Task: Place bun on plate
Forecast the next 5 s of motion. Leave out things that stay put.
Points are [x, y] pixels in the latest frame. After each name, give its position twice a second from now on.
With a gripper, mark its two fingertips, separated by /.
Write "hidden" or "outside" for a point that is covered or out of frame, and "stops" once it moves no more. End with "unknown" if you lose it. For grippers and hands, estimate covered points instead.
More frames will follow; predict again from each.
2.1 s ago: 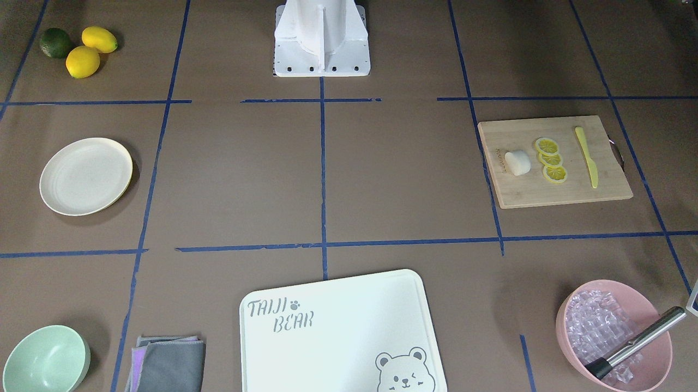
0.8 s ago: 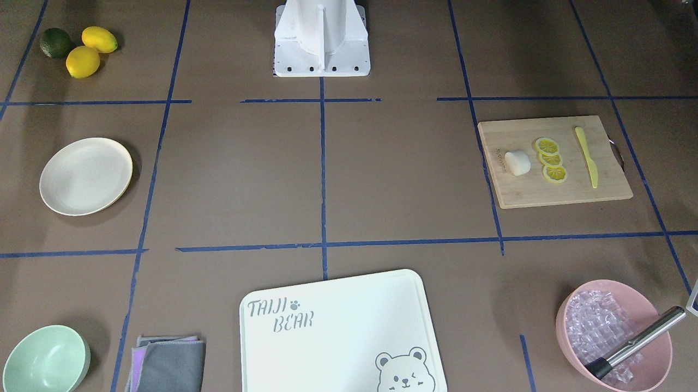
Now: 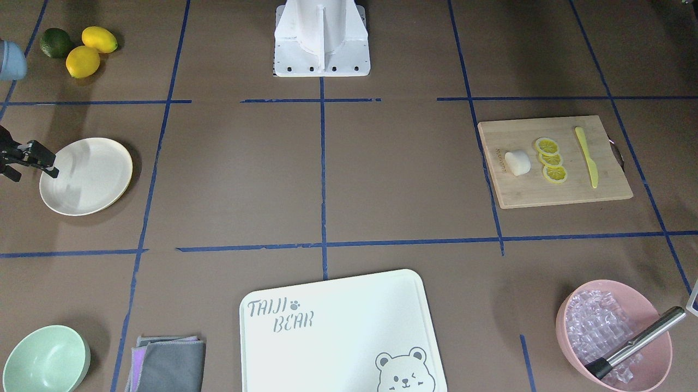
round cream plate: [86, 176] [86, 176] [96, 179] [144, 181] [212, 178] [280, 174] [322, 172] stops
robot's right gripper: [57, 175]/[23, 179] [57, 178]/[34, 181] [53, 182]/[51, 182] [98, 192]/[96, 193] [199, 190]/[197, 191] [270, 180]/[269, 181] [284, 177]/[282, 177] [280, 182]/[249, 186] [188, 206]/[141, 212] [14, 211]/outside outside

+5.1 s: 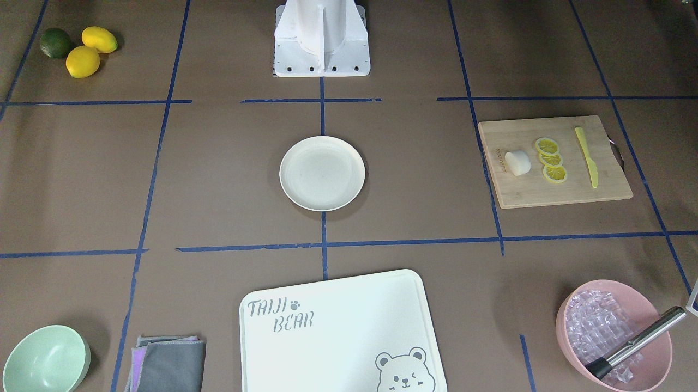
small white bun: [517, 162] [517, 162] [517, 162] [517, 162] [517, 162] [517, 163] [517, 163] [467, 165] [407, 166] [358, 168] [337, 171]
robot's left gripper: outside outside [645, 162]/[606, 154] [567, 151]/[530, 151] [533, 154]/[499, 158] [532, 158]/[500, 162] [517, 161]/[507, 162] [491, 166]/[486, 167] [423, 163]/[414, 164] [346, 164]/[337, 165] [327, 165]/[316, 166]

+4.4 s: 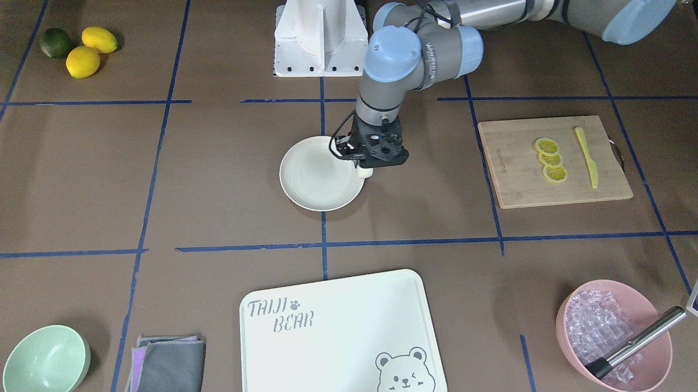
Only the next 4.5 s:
small white bun: [364, 168] [343, 170] [323, 172] stops
robot's left gripper: [366, 163]/[357, 164] [327, 165]/[317, 166] [336, 163]/[307, 167] [358, 174]/[321, 177] [448, 187]/[409, 183] [587, 197]/[546, 184] [697, 152]/[659, 145] outside/[687, 129] outside outside

